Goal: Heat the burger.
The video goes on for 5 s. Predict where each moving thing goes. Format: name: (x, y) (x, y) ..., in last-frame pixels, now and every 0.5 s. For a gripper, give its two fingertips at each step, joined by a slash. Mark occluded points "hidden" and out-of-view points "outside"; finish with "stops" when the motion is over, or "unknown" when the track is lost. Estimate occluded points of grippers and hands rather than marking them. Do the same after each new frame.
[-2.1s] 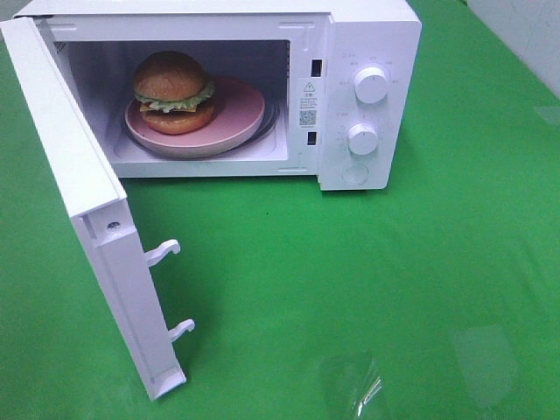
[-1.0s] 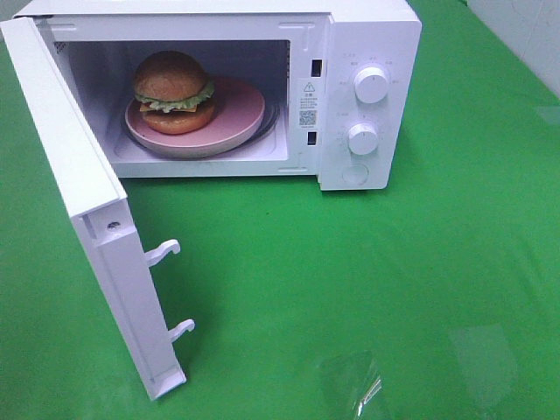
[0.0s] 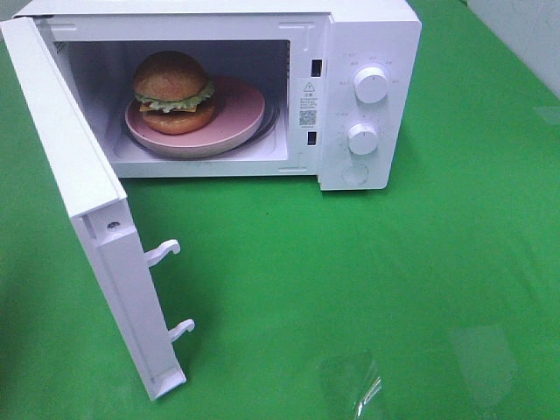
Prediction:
white microwave door: (87, 194) (87, 194) (87, 194) (108, 183) (129, 172) (152, 155) (180, 118) (180, 110) stops
left gripper: outside outside outside outside outside (95, 125)/(100, 130) (147, 106)/(154, 110) (196, 95)/(204, 97) (229, 95)/(238, 98) (216, 103)/(224, 106) (244, 187)/(251, 191)

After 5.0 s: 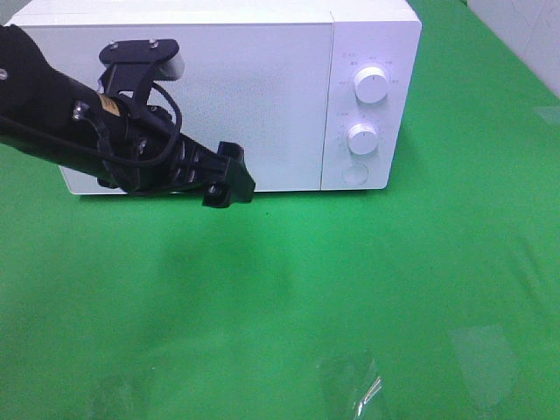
left gripper: (244, 187)/(251, 191) (147, 223)/(154, 223) (10, 215)/(17, 213) outside outside outside outside outside outside outside outside

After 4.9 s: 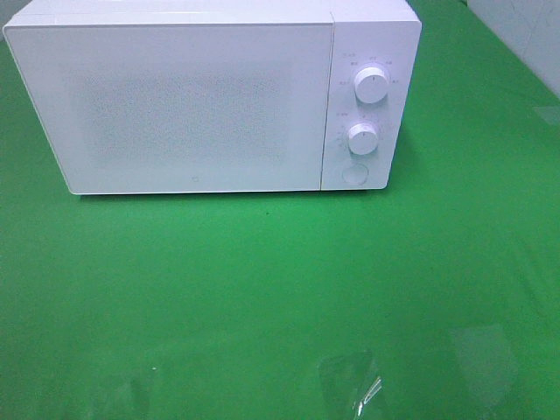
right gripper: outside outside (547, 91)/(558, 74) (494, 104)/(537, 96) (411, 127)/(491, 130) (359, 141)/(436, 142) (338, 134)/(414, 134) (330, 130)/(403, 131) (324, 138)/(396, 138) (324, 140)/(395, 140) (329, 137)/(397, 137)

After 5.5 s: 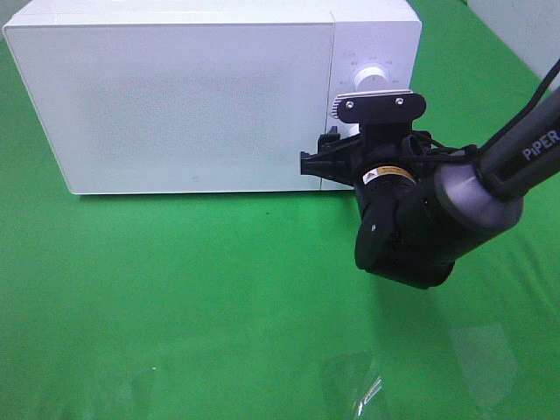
right gripper: (334, 133)/(400, 133) (338, 135)/(394, 135) (342, 136)/(387, 136) (346, 138)/(380, 138) (352, 133)/(373, 144) (359, 126)/(366, 152) (361, 124)/(364, 154) (360, 124)/(364, 154) (356, 124)/(362, 155) (345, 127)/(358, 158) (334, 130)/(353, 160)

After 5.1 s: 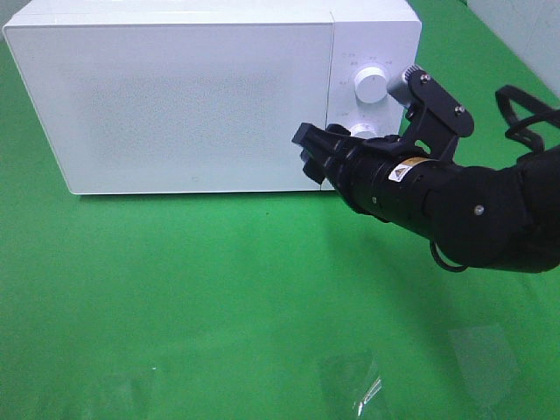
right gripper: (331, 130)/(352, 161) (363, 125)/(364, 168) (411, 198)/(422, 210) (493, 239)/(504, 251) outside outside outside outside outside outside outside

